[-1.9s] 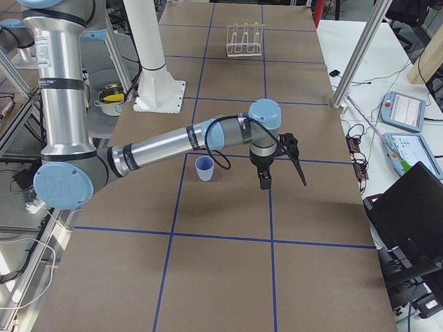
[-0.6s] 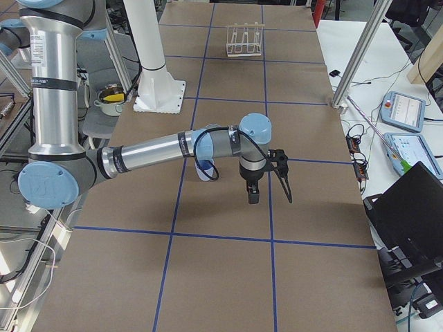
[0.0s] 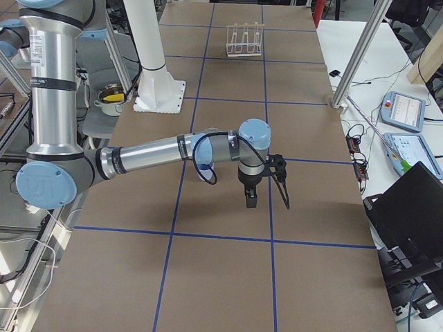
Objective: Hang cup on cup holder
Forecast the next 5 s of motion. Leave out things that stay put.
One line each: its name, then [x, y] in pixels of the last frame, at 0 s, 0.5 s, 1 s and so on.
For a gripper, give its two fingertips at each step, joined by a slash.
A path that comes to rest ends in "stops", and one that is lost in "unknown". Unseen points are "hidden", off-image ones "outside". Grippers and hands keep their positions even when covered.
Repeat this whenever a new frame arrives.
robot's right gripper: [246, 183]/[250, 205] [245, 174]/[247, 197] [233, 155]/[234, 175] [214, 152]/[216, 170] [202, 157]/[207, 175] [201, 161]/[206, 179] [202, 162]/[207, 179] [202, 164]/[207, 181] [203, 170]/[205, 178] [205, 162]/[206, 163] [217, 143]/[217, 144]

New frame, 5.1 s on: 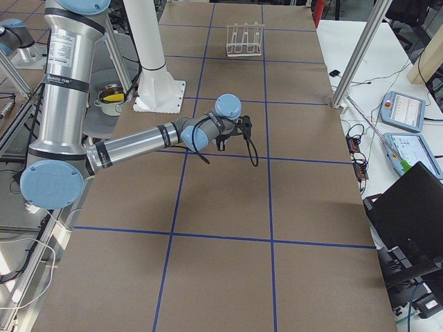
light blue cup: hidden hidden [261, 100] hidden hidden hidden [244, 43] [238, 41] [235, 39] [236, 36] [238, 35]
robot's left gripper: outside/[251, 4] [258, 2]/[253, 8] [257, 15]/[256, 19] [254, 27]/[255, 28] [247, 39]/[250, 37] [246, 44]/[250, 38] [244, 43]/[250, 35] [245, 40]/[252, 30] [249, 40]/[257, 26] [249, 35]/[257, 19] [246, 34]/[256, 17]
robot's right gripper: [224, 135]/[224, 137] [249, 113]/[249, 114] [259, 99]/[259, 99] [258, 83]/[258, 84] [252, 67]/[251, 68] [248, 56]/[247, 57] [239, 50]/[239, 51] [233, 48]/[233, 49] [231, 47]/[231, 48] [232, 44]/[232, 45] [234, 44]/[234, 44]

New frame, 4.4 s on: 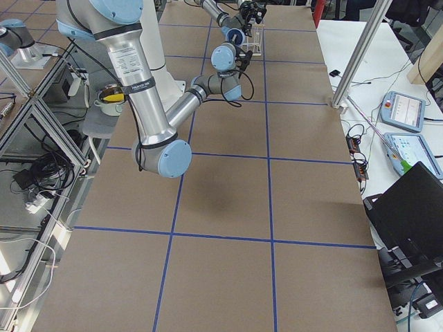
light blue cup: [235, 37] [238, 35] [240, 34] [240, 31] [239, 31] [238, 30] [241, 28] [245, 26] [249, 24] [260, 23] [272, 22]
robot's left gripper: [249, 36]/[257, 20] [247, 34]/[256, 17] [245, 36]/[254, 19] [243, 36]/[253, 19] [240, 36]/[250, 20] [237, 37]/[247, 20] [237, 36]/[245, 22] [237, 33]/[245, 20] [247, 29]/[254, 15] [263, 27]/[267, 16] [273, 24]/[275, 22]
robot's right gripper: [232, 44]/[231, 45] [234, 44]/[234, 45] [235, 40]/[235, 41] [235, 38]/[234, 38] [234, 37]/[233, 38] [233, 36]/[233, 37] [233, 36]/[233, 37] [237, 32]/[230, 42] [242, 35]/[234, 51] [245, 53]/[241, 71] [257, 86]/[259, 105]

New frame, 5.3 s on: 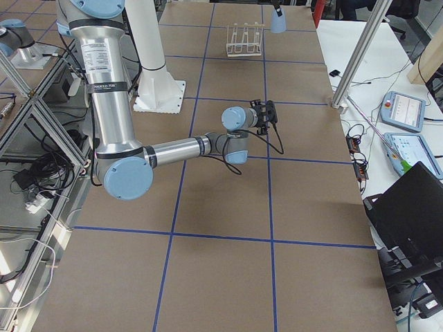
light blue cup: [278, 21] [272, 22] [266, 22] [261, 23] [260, 24] [260, 26] [259, 29] [258, 35] [257, 40] stops
robot's left gripper: [277, 15]/[278, 17] [272, 5]/[271, 12] [266, 10]/[266, 16] [262, 16]/[263, 22] [262, 18]/[263, 23] [262, 20]/[263, 25] [262, 23]/[263, 28] [261, 25]/[263, 30] [260, 24]/[262, 30] [257, 17]/[258, 23] [257, 5]/[255, 12]
robot's right gripper: [263, 107]/[267, 126] [277, 142]/[285, 159] [284, 151]/[292, 168] [284, 152]/[292, 169] [283, 151]/[291, 168] [282, 149]/[290, 167] [282, 149]/[290, 167] [282, 149]/[289, 167] [282, 149]/[289, 167] [285, 147]/[291, 166] [281, 144]/[287, 163]

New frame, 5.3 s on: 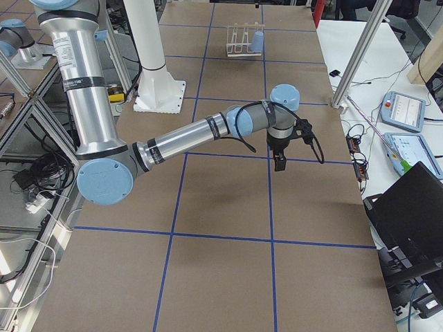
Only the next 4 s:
robot's right gripper: [273, 149]/[278, 169] [264, 156]/[269, 175] [263, 157]/[268, 176] [262, 158]/[267, 178] [260, 163]/[264, 182] [260, 165]/[264, 185] [258, 165]/[262, 186] [253, 172]/[256, 193] [252, 173]/[254, 194]

